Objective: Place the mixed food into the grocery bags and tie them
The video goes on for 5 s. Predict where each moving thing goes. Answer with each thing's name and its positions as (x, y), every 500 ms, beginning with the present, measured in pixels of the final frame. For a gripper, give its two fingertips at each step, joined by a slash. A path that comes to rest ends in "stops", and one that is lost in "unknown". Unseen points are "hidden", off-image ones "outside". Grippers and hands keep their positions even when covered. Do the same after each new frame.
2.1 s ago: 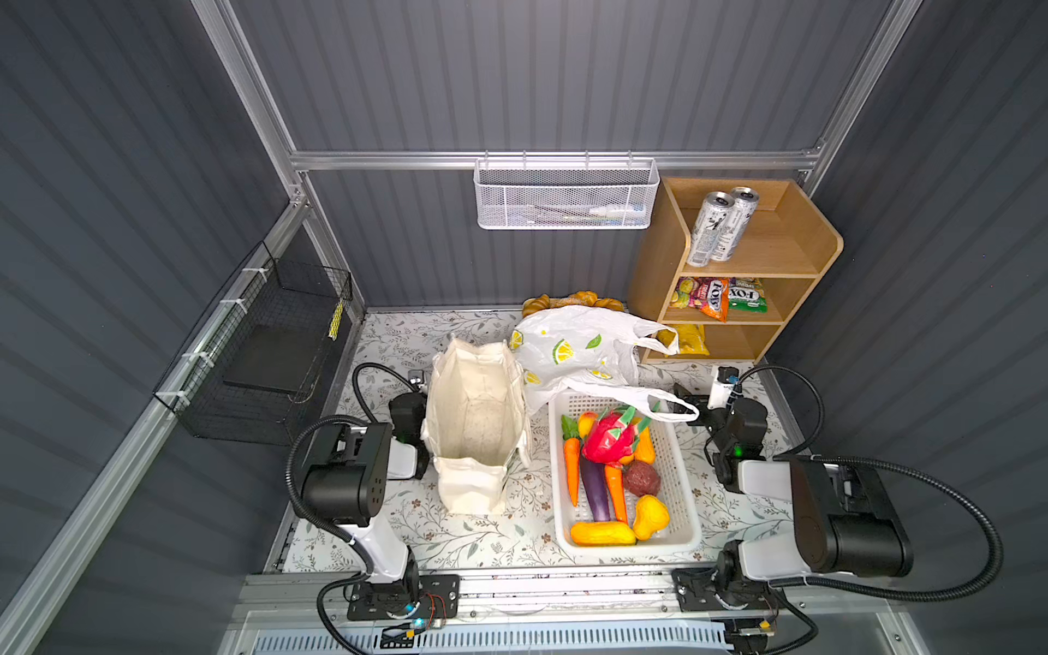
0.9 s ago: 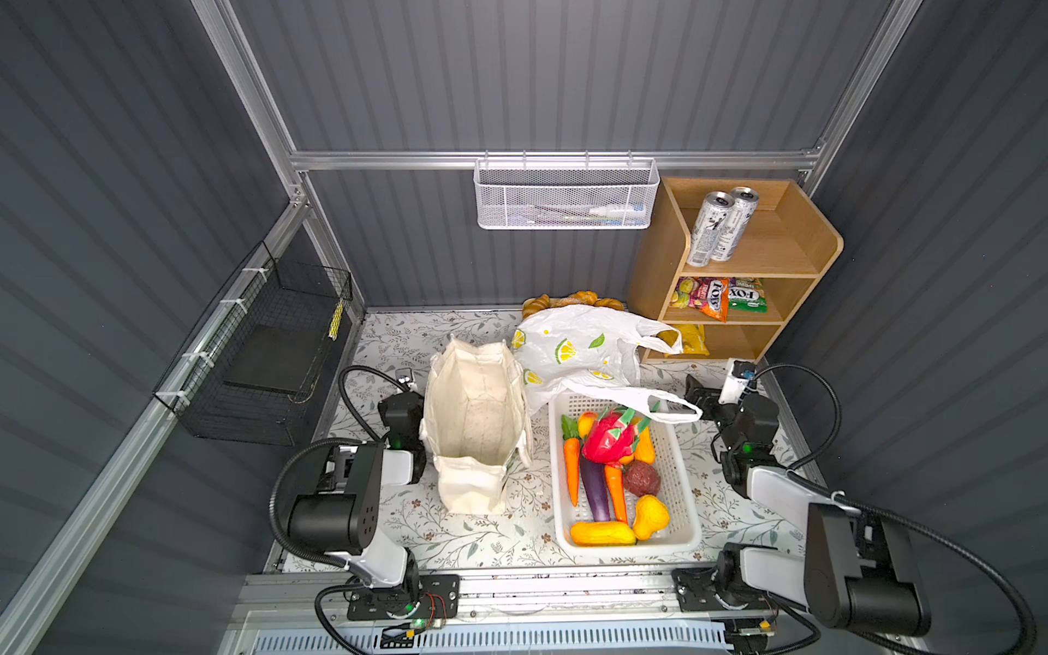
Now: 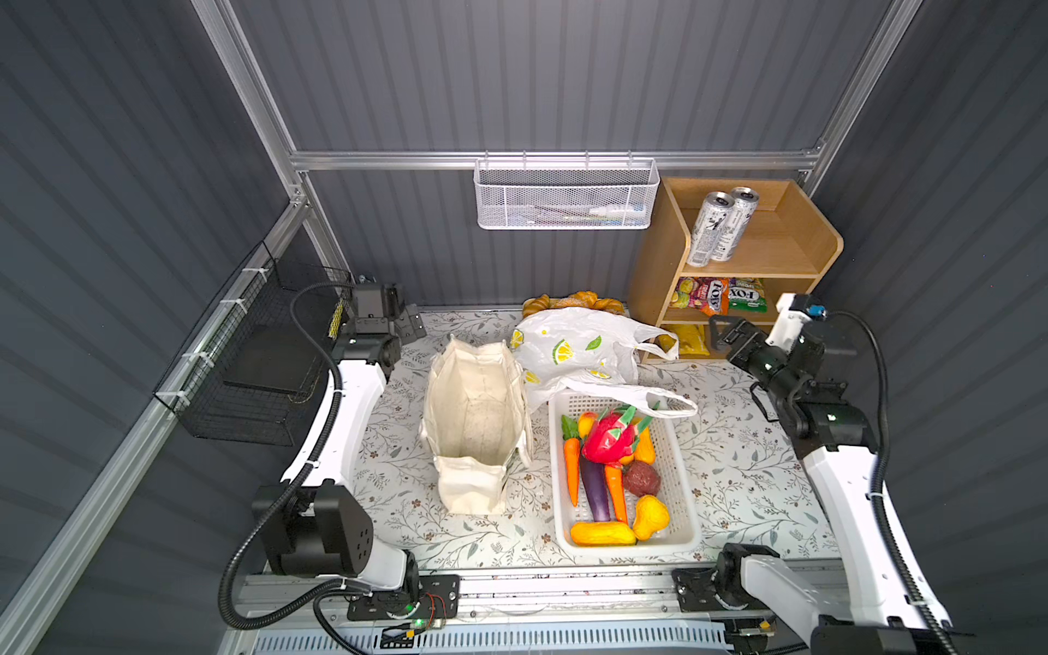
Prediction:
cream canvas tote bag: (477, 424) (477, 424) (477, 424) (491, 404) (499, 397) stops
robot's left gripper: (364, 332)/(408, 318) (408, 345)/(454, 339) (405, 393)/(451, 387) (443, 371)/(444, 371) (447, 373)/(448, 373) (455, 373)/(456, 373) stops
robot's right gripper: (711, 318)/(742, 337) (559, 348)/(589, 344) (505, 390)/(531, 381) (531, 364)/(533, 364) (541, 363)/(544, 363) (550, 319)/(582, 314) (719, 211)/(756, 227) (709, 210)/(738, 224) (698, 217)/(725, 230) (696, 215)/(722, 227) (688, 222)/(717, 232)

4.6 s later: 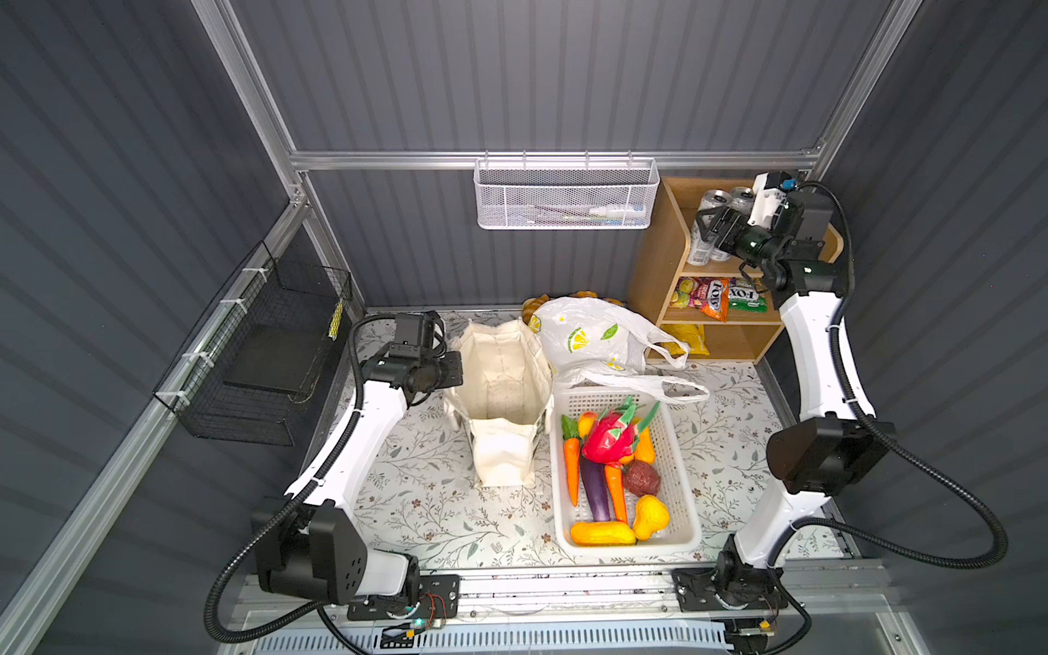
silver drink can: (709, 229) (709, 229) (709, 229) (709, 229) (709, 229) (708, 231) (707, 236) (663, 243) (557, 310) (501, 372) (497, 392)
robot's right gripper: (695, 215)/(721, 226) (686, 223)/(716, 233) (683, 219)/(713, 227) (681, 217)/(712, 225) (686, 212)/(717, 219) (694, 218)/(720, 222) (701, 226)/(727, 230) (675, 219)/(702, 219) (530, 299)/(550, 291) (490, 380)/(507, 369) (484, 401)/(499, 386)

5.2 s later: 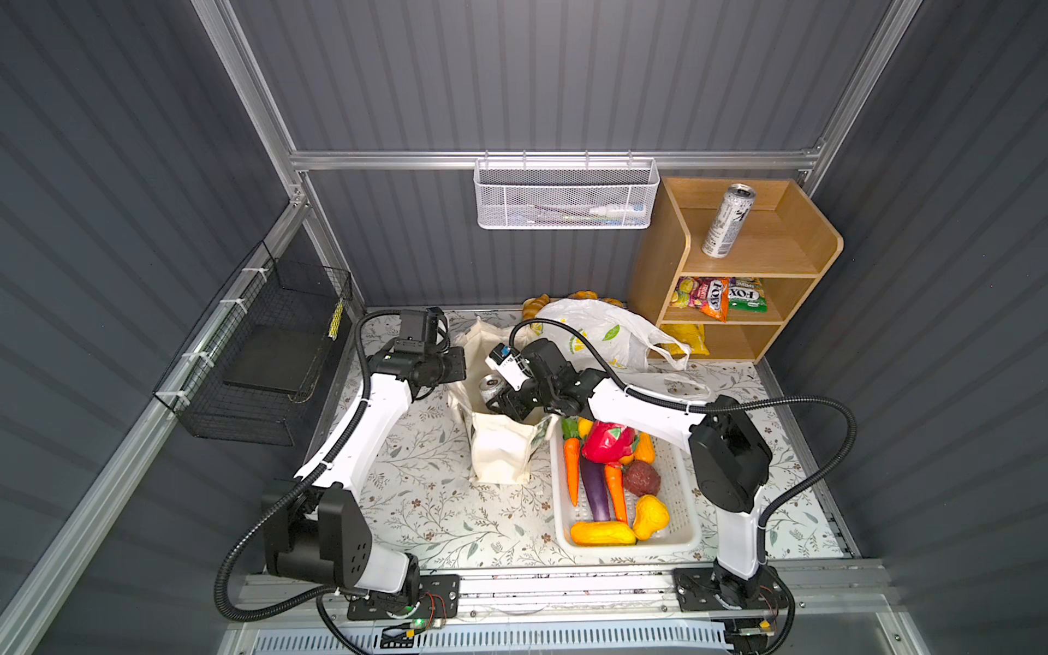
orange Fox's candy bag: (701, 296) (701, 296) (701, 296) (701, 296) (701, 296) (701, 296) (701, 296) (700, 297) (675, 302) (614, 314) (553, 325)
robot's right gripper: (487, 406)/(501, 390) (488, 392)/(509, 371) (625, 282)/(651, 283) (698, 328)/(709, 349) (707, 306)/(711, 327) (706, 302)/(708, 321) (708, 291)/(709, 309) (705, 300)/(706, 305) (715, 299)/(715, 300) (716, 311)/(716, 312) (572, 303)/(573, 304)

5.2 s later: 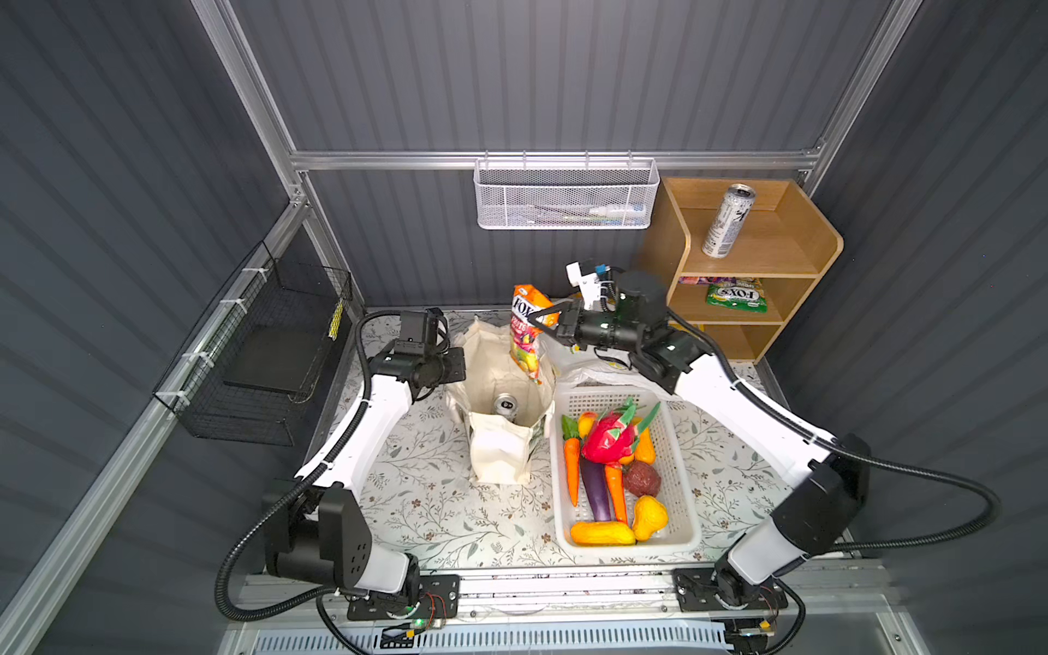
orange Fox's candy bag: (529, 329) (495, 362) (497, 367) (496, 364) (496, 362) (490, 371) (481, 383) stops
robot's right gripper: (529, 318)/(530, 318) (495, 354)/(496, 354) (497, 353)/(516, 354) (564, 306)/(585, 312) (529, 367)/(535, 368) (534, 349)/(535, 350) (529, 344)/(547, 350) (695, 310)/(711, 330) (744, 311)/(750, 335) (755, 295)/(757, 313) (754, 295)/(757, 314)

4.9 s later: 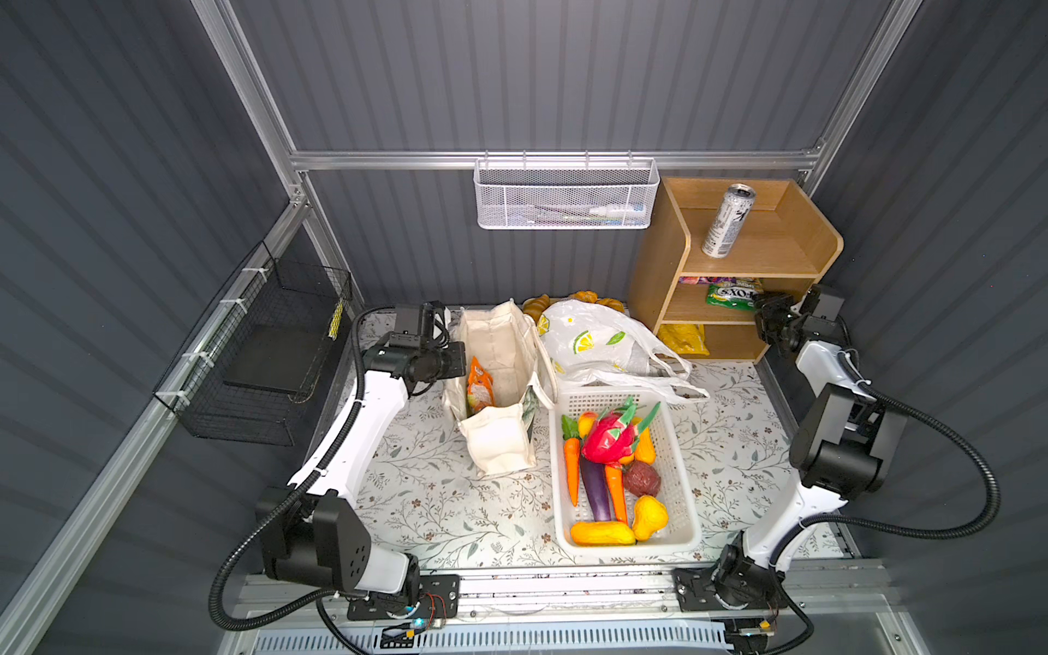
green Fox's candy bag: (737, 296) (737, 296) (737, 296) (737, 296) (734, 296) (727, 305) (732, 322) (712, 338) (625, 334) (534, 334) (518, 357)
robot's right gripper: (753, 296)/(756, 315) (755, 295)/(758, 314) (759, 294)/(762, 313) (758, 290)/(760, 307) (755, 305)/(755, 306) (745, 304)/(745, 305) (758, 309)/(758, 310) (746, 305)/(747, 306) (628, 291)/(628, 292) (532, 295)/(532, 295) (513, 322)/(513, 323)

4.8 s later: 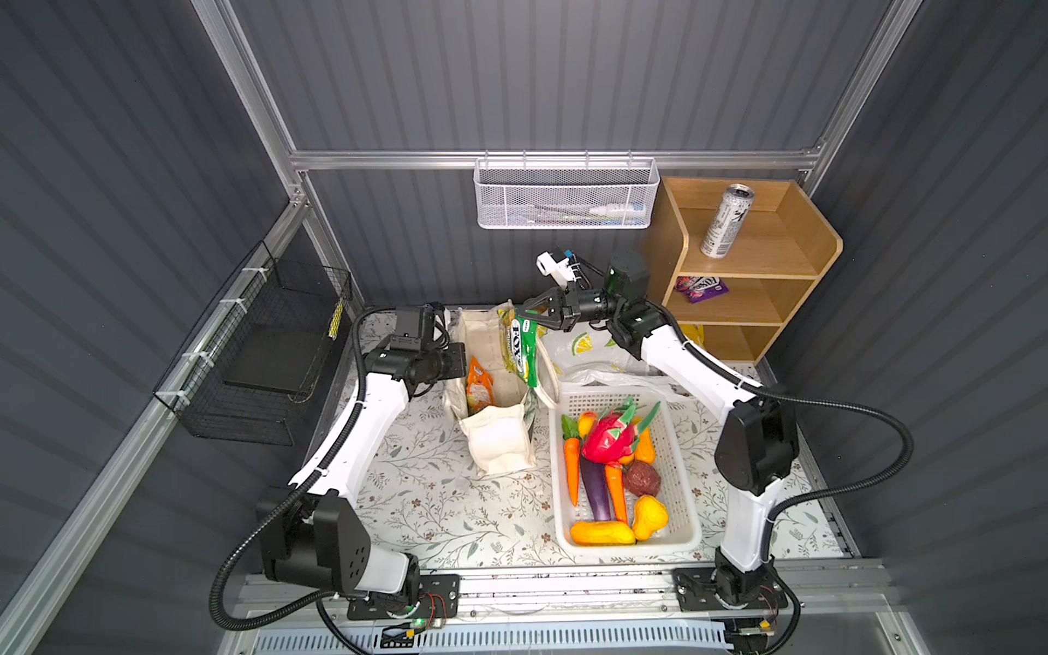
cream canvas tote bag: (498, 386) (498, 386) (498, 386) (498, 385) (473, 359) (446, 363) (438, 367) stops
orange Fox's candy bag: (478, 388) (478, 388) (478, 391) (476, 388) (458, 365) (433, 364) (426, 364) (424, 362) hidden (422, 359) (422, 359)
green Fox's candy bag: (522, 346) (511, 373) (497, 379) (492, 379) (473, 352) (449, 355) (441, 357) stops
robot's left gripper: (461, 361)/(462, 361) (462, 362)/(462, 361) (461, 362)/(462, 362) (456, 361)/(457, 361) (423, 321)/(423, 321) (401, 321)/(402, 321) (372, 304)/(412, 303) (417, 286)/(462, 283) (512, 382)/(553, 386) (517, 404)/(557, 411) (518, 409)/(558, 415)
robot's right gripper: (516, 314)/(516, 315) (512, 321)/(513, 332) (532, 314)/(546, 320) (520, 359)/(525, 359) (499, 343)/(501, 343) (466, 350)/(467, 350) (474, 333)/(496, 338) (601, 336)/(631, 345) (661, 373)/(689, 400) (653, 362)/(670, 393) (664, 358)/(682, 389)

